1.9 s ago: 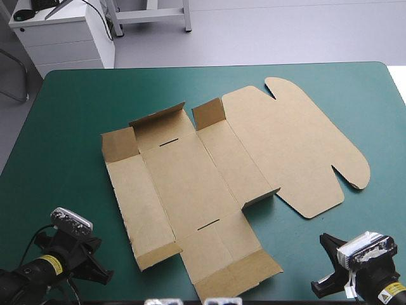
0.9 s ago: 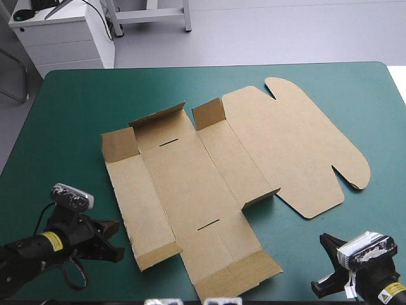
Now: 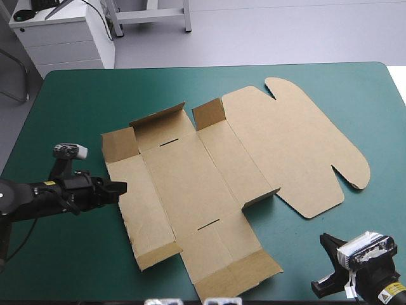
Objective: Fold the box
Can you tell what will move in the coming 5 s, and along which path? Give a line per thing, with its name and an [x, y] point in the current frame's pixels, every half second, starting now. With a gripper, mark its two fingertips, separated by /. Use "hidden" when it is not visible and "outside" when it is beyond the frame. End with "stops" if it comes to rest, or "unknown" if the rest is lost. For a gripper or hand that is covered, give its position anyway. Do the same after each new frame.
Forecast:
brown cardboard box: [228, 177] [228, 177] [228, 177] [228, 177] [228, 177] [228, 177] [229, 177] [229, 177] [232, 176] [243, 175] [236, 161]
left gripper: [126, 186]/[126, 189] [116, 199]/[116, 202] [111, 224]/[111, 229] [126, 227]/[118, 242] [137, 228]/[127, 243] [141, 221]/[133, 234] [148, 216]/[141, 226] [154, 211]/[149, 219] [156, 211]/[155, 213] [157, 187]/[156, 190] [136, 142]/[134, 145]

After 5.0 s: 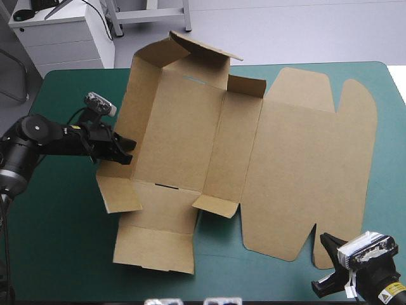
brown cardboard box: [236, 160] [240, 174] [241, 207] [207, 213] [202, 206] [200, 204] [200, 205] [200, 205] [199, 206] stops
left gripper: [136, 144]/[134, 147] [139, 124]/[136, 127] [190, 130]/[189, 127] [190, 138]/[190, 135] [185, 133]/[185, 129] [181, 132]/[181, 128] [180, 132]/[180, 129] stops
right gripper: [320, 238]/[325, 234] [320, 238]/[325, 234] [320, 237]/[325, 234] [322, 232]/[327, 229] [323, 225]/[328, 222] [312, 168]/[315, 164] [293, 104]/[296, 102] [277, 100]/[280, 98] [274, 117]/[277, 115] [271, 134]/[274, 131] [264, 155]/[266, 151]

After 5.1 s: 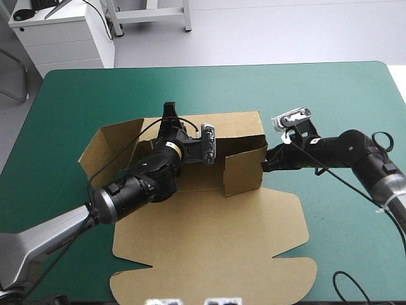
brown cardboard box: [198, 208] [198, 209] [198, 209] [197, 209] [200, 210] [204, 211] [214, 210] [224, 209] [230, 210] [240, 214] [245, 211]
left gripper: [179, 135]/[179, 132] [178, 135]/[178, 132] [179, 135]/[179, 132] [180, 136]/[180, 132] [181, 146]/[179, 133] [181, 161]/[176, 136] [183, 167]/[177, 140] [185, 171]/[179, 145] [114, 123]/[102, 113] [75, 124]/[67, 120] [76, 161]/[74, 158]
right gripper: [263, 158]/[265, 154] [258, 166]/[266, 157] [250, 166]/[264, 155] [248, 160]/[263, 152] [251, 155]/[263, 149] [255, 150]/[263, 147] [258, 147]/[265, 144] [261, 144]/[267, 142] [266, 146]/[272, 144] [278, 151]/[285, 149] [291, 149]/[297, 147]

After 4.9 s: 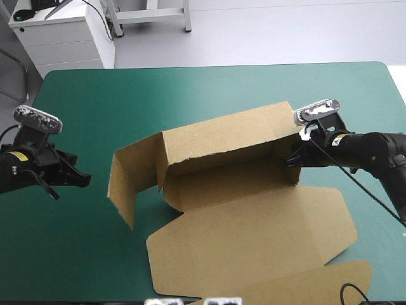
brown cardboard box: [245, 210] [247, 213] [244, 211] [243, 205] [242, 201] [242, 200] [245, 196] [249, 189] [259, 173] [258, 169] [268, 177]
left gripper: [77, 159]/[74, 156] [74, 171]/[71, 169] [71, 174]/[69, 172] [70, 172]/[67, 171] [70, 172]/[67, 170] [70, 172]/[67, 170] [70, 171]/[67, 169] [70, 171]/[67, 169] [57, 170]/[55, 168] [92, 158]/[90, 156] [141, 143]/[141, 145]
right gripper: [291, 149]/[297, 147] [294, 152]/[300, 151] [291, 148]/[298, 147] [282, 145]/[288, 143] [274, 136]/[291, 132] [273, 136]/[295, 130] [280, 133]/[297, 128] [289, 125]/[299, 122] [309, 111]/[315, 109] [326, 102]/[333, 101] [327, 115]/[334, 113]

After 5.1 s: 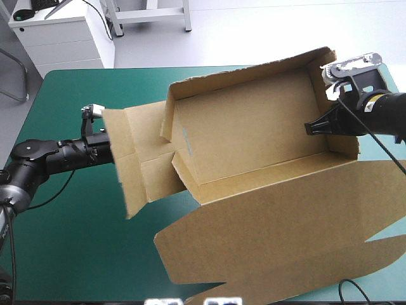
brown cardboard box: [270, 179] [269, 177] [269, 175] [268, 173] [265, 166] [262, 160] [256, 154] [251, 155] [248, 170] [246, 190] [228, 202]
left gripper: [147, 141]/[147, 144] [157, 135]/[157, 139] [167, 130]/[167, 133] [177, 124]/[177, 127] [184, 119]/[182, 120] [191, 115]/[187, 114] [195, 105]/[186, 104] [194, 104]/[184, 104] [191, 114]/[183, 115] [189, 128]/[182, 128] [177, 138]/[170, 137]
right gripper: [327, 116]/[334, 114] [326, 113]/[332, 112] [324, 111]/[330, 109] [322, 108]/[329, 107] [321, 105]/[327, 104] [320, 102]/[326, 101] [318, 101]/[325, 100] [311, 106]/[317, 105] [303, 117]/[309, 117] [297, 132]/[303, 131] [277, 149]/[284, 148]

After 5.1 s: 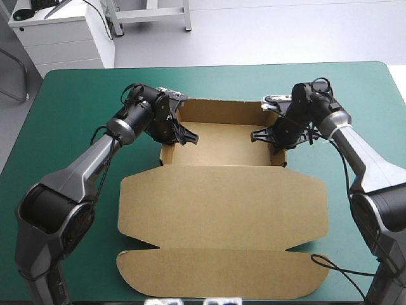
brown cardboard box: [223, 203] [231, 211] [231, 211] [231, 211] [231, 211] [231, 211] [231, 211] [234, 210] [267, 199] [340, 177] [347, 179]
left gripper: [174, 140]/[167, 139] [179, 155]/[171, 153] [184, 155]/[158, 145] [169, 134]/[148, 129] [139, 175]/[118, 168] [107, 222]/[86, 215] [104, 238]/[84, 230] stops
right gripper: [273, 152]/[279, 152] [272, 158]/[280, 157] [260, 159]/[291, 154] [266, 143]/[293, 137] [267, 142]/[294, 135] [268, 142]/[295, 135] [265, 145]/[293, 138] [265, 153]/[287, 148] [299, 134]/[305, 133] [402, 135]/[402, 136] [405, 140]/[405, 141]

